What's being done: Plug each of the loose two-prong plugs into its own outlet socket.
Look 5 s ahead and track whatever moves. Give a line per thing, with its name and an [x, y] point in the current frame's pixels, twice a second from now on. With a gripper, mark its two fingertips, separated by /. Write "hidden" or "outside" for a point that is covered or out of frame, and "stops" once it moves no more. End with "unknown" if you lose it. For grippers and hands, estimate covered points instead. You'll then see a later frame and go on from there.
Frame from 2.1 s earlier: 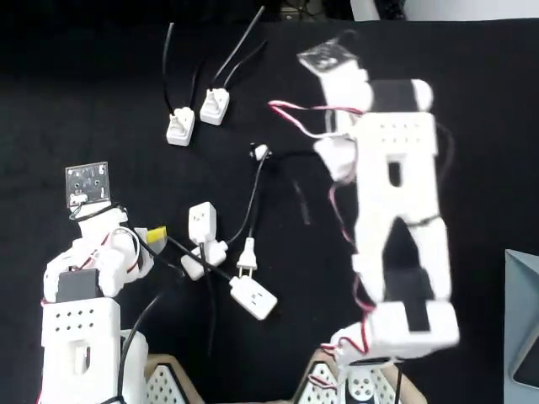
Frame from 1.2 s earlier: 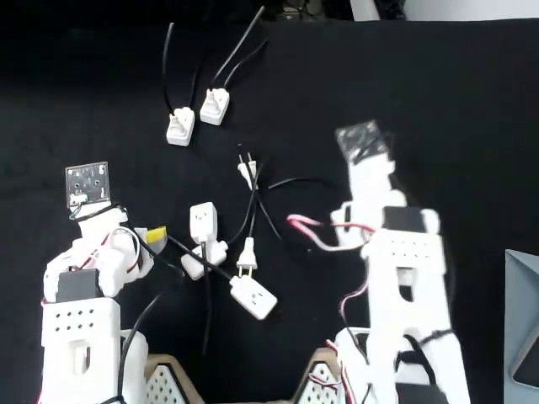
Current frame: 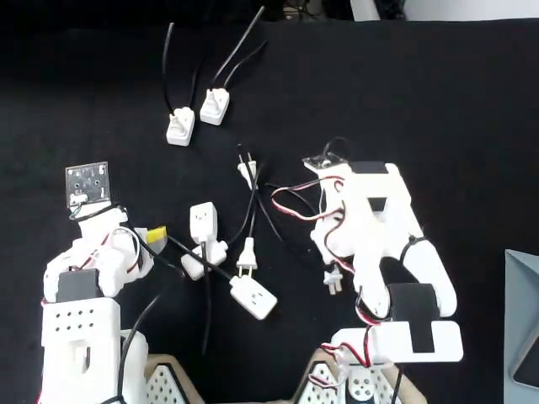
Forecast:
white two-prong plug: [333, 276] [329, 277] [328, 278] [328, 280] [328, 282] [328, 279] hidden hidden [219, 251] [228, 245] [244, 235]
left gripper: [164, 239]/[129, 245] [164, 239]/[129, 245] [164, 239]/[129, 245] [164, 239]/[129, 245] [164, 239]/[129, 245] [164, 239]/[129, 245] [164, 236]/[129, 242] [189, 216]/[147, 218] [210, 216]/[167, 214] [228, 218]/[176, 210] [193, 199]/[141, 198]
right gripper: [325, 268]/[340, 266] [321, 268]/[337, 266] [319, 270]/[336, 267] [320, 271]/[336, 269] [323, 274]/[334, 272] [322, 270]/[334, 268] [331, 236]/[343, 233] [272, 240]/[283, 235] [226, 254]/[236, 247] [225, 253]/[235, 245] [241, 244]/[251, 237]

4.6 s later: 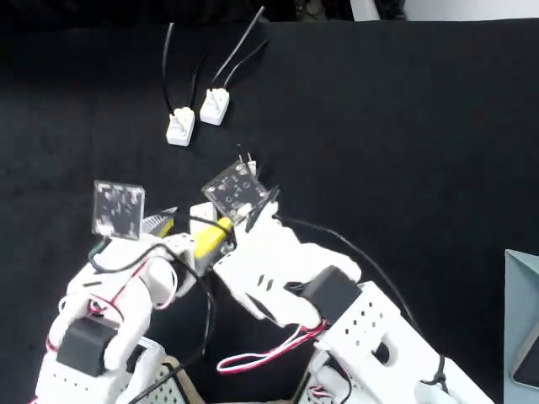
white two-prong plug: [230, 244] [248, 233] [291, 221] [292, 222] [330, 214] [334, 214] [333, 214] stops
white outlet socket: [202, 223] [202, 223] [202, 223] [202, 223] [197, 224] [180, 223] [176, 222] [172, 224] [145, 223] [138, 221] [136, 220]
left gripper: [232, 219]/[177, 210] [183, 194]/[132, 195] [200, 219]/[158, 216] [230, 217]/[190, 211] [218, 224]/[185, 216] [197, 218]/[169, 210] [200, 215]/[169, 208] [193, 218]/[165, 211] [162, 212]/[135, 209] [147, 209]/[121, 208] [137, 207]/[113, 207]
right gripper: [227, 252]/[237, 244] [244, 242]/[255, 235] [286, 226]/[298, 223] [287, 228]/[299, 225] [324, 218]/[336, 216] stops

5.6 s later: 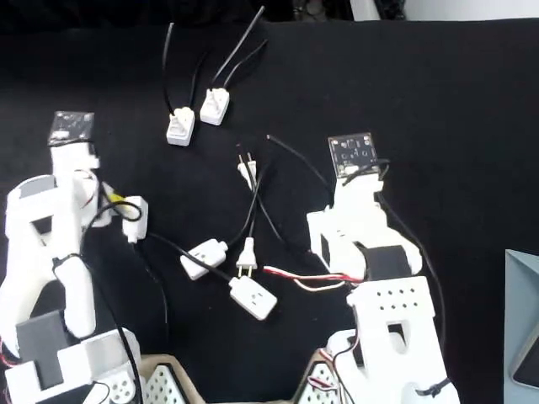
white two-prong plug: [329, 215] [329, 215] [329, 215] [329, 215] [329, 215] [329, 215] [325, 215] [315, 215] [310, 211] [307, 209] hidden
white outlet socket: [135, 219] [134, 221] [133, 224] [142, 223] [165, 218] [181, 224] [184, 235] [179, 231] [175, 228] [173, 225] [173, 224]
white outlet socket: [253, 297] [253, 297] [253, 297] [255, 298] [259, 301] [265, 307] [272, 314] stops
left gripper: [125, 205]/[103, 207] [137, 211]/[113, 210] [148, 216]/[124, 214] [164, 218]/[140, 213] [187, 215]/[164, 207] [202, 222]/[181, 212] [201, 228]/[180, 220] [194, 225]/[169, 219] [185, 233]/[162, 226] [174, 222]/[151, 218] [155, 215]/[131, 215]
right gripper: [323, 218]/[335, 216] [323, 218]/[335, 216] [323, 218]/[335, 216] [323, 218]/[335, 216] [323, 218]/[335, 216] [323, 218]/[335, 216] [319, 219]/[330, 217] [309, 218]/[321, 215] [305, 215]/[316, 212] [302, 213]/[314, 210] [262, 213]/[273, 208]

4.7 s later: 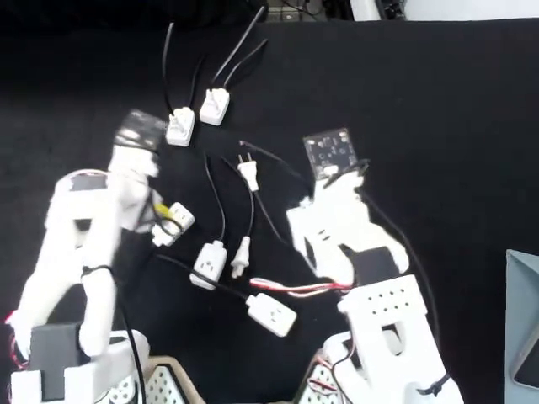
white two-prong plug: [306, 208] hidden hidden hidden hidden hidden hidden [183, 218] [183, 218] [185, 217] hidden
left gripper: [170, 218]/[147, 215] [145, 213]/[120, 215] [127, 211]/[102, 217] [120, 214]/[94, 220] [119, 214]/[93, 220] [118, 214]/[93, 220] [118, 214]/[93, 220] [119, 214]/[93, 220] [136, 215]/[108, 218] [175, 225]/[147, 219] [189, 229]/[160, 219]
right gripper: [301, 212]/[312, 209] [236, 213]/[247, 207] [189, 214]/[198, 206] [175, 214]/[184, 205] [176, 216]/[184, 208] [178, 222]/[186, 214] [201, 218]/[212, 209] [224, 214]/[239, 204] [271, 209]/[288, 201] [298, 207]/[317, 202] [298, 207]/[317, 202]

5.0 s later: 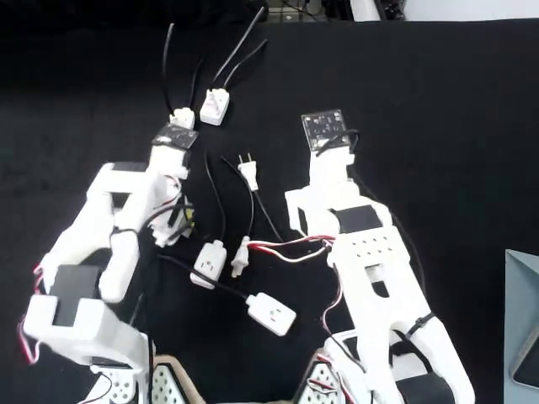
white outlet socket: [172, 226] [170, 170] [163, 138] [155, 134] [146, 131] [141, 129] stops
white socket with inserted plug: [180, 126] [180, 126] [183, 111] stops
left gripper: [189, 229]/[160, 219] [186, 167]/[158, 161] [181, 136]/[152, 132] [156, 119]/[124, 121] [131, 101]/[96, 109] [119, 98]/[81, 109] [125, 115]/[86, 124] [142, 162]/[105, 170] [163, 217]/[127, 223] [157, 216]/[122, 224] [152, 215]/[118, 224]
right gripper: [298, 207]/[317, 202] [298, 207]/[317, 202] [298, 210]/[317, 205] [298, 210]/[317, 205] [298, 210]/[317, 205] [298, 210]/[317, 205] [298, 212]/[317, 207] [279, 218]/[298, 212] [255, 226]/[274, 219] [242, 237]/[260, 231] [231, 248]/[249, 244]

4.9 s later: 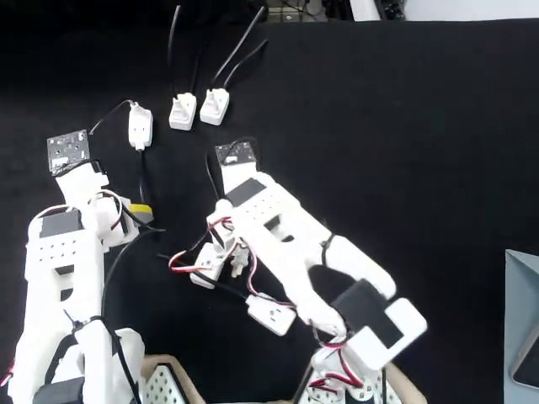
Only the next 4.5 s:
white two-prong plug: [241, 257] [240, 258] [240, 258] [243, 259] [247, 261] [243, 252] hidden hidden hidden [231, 235]
left gripper: [152, 215]/[118, 224] [152, 215]/[118, 224] [153, 217]/[118, 225] [153, 218]/[119, 226] [153, 218]/[119, 226] [153, 218]/[119, 226] [153, 218]/[119, 226] [178, 212]/[141, 217] [203, 205]/[163, 207] [227, 199]/[185, 198]
right gripper: [231, 246]/[249, 241] [231, 252]/[248, 249] [232, 252]/[248, 248] [235, 253]/[249, 249] [239, 256]/[251, 252] [237, 246]/[248, 242] [233, 226]/[245, 221] [231, 231]/[243, 226] [229, 236]/[241, 231] [227, 241]/[238, 236]

